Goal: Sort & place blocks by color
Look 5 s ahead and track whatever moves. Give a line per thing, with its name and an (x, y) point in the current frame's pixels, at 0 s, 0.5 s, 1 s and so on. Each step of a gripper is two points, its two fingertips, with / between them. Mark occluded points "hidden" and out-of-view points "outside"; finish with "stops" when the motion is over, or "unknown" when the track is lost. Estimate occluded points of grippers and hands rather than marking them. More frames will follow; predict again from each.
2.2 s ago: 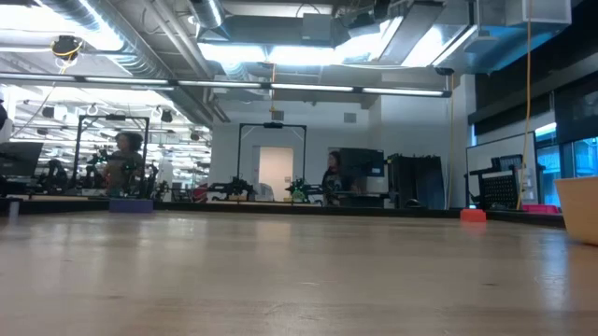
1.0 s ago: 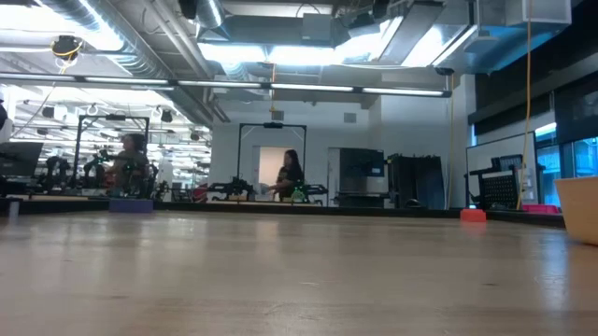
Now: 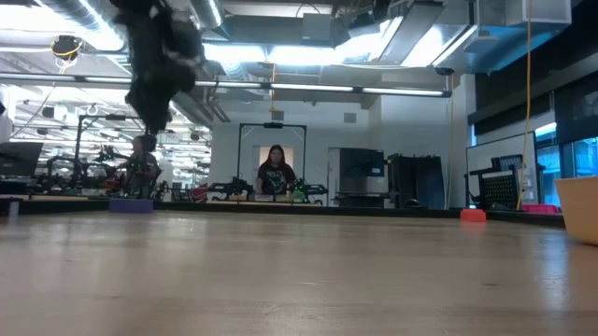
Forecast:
purple block: (131, 205) (131, 205) (131, 205) (131, 205) (130, 205) (156, 176) (208, 86) hidden hidden hidden hidden
robot's left gripper: (158, 131)/(165, 127) (136, 179)/(136, 179) (135, 200)/(134, 200) (137, 206)/(136, 207) (137, 206)/(136, 206) (147, 188)/(147, 188) (220, 82)/(222, 80) outside outside stops

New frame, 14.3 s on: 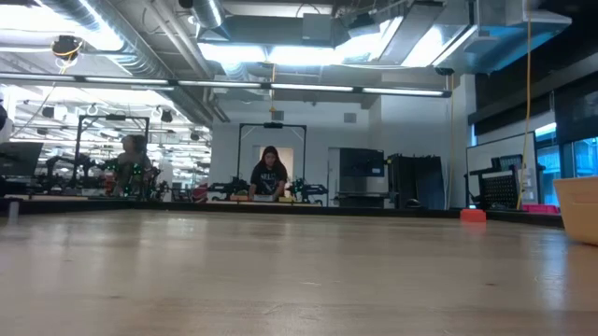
robot's right gripper: outside/(526, 6) outside outside outside outside (383, 27)/(401, 46) (449, 163)/(477, 165) (465, 187)/(495, 188) (462, 210)/(492, 209) (464, 220)/(494, 219) (462, 220)/(489, 221)

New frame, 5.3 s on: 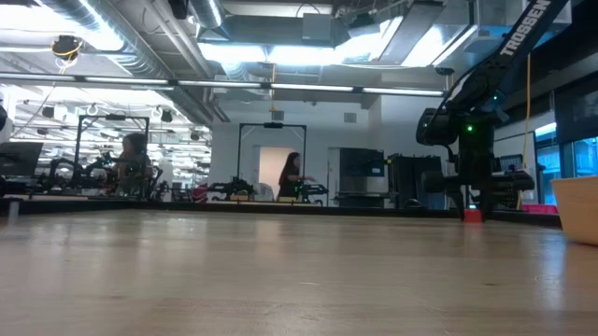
red-orange block: (473, 216) (452, 215) (430, 215) (418, 215) (418, 215) (418, 215) (418, 215) (419, 215) (419, 208) (398, 152) (367, 44)
robot's right gripper: (465, 220)/(485, 221) (476, 222)/(478, 222) (461, 211)/(471, 211) (410, 163)/(430, 171) (416, 194)/(419, 196) (424, 208)/(418, 206) (417, 209)/(407, 206) (420, 218)/(408, 216) (416, 217)/(411, 216) (384, 149)/(384, 153) (358, 1)/(355, 20)

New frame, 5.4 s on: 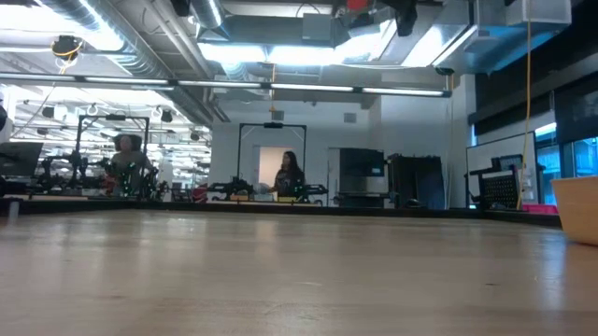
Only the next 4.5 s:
red-orange block: (357, 2) (357, 2) (357, 0) (419, 2) hidden hidden hidden hidden hidden hidden
robot's right gripper: outside outside outside outside outside/(592, 93) outside outside outside stops

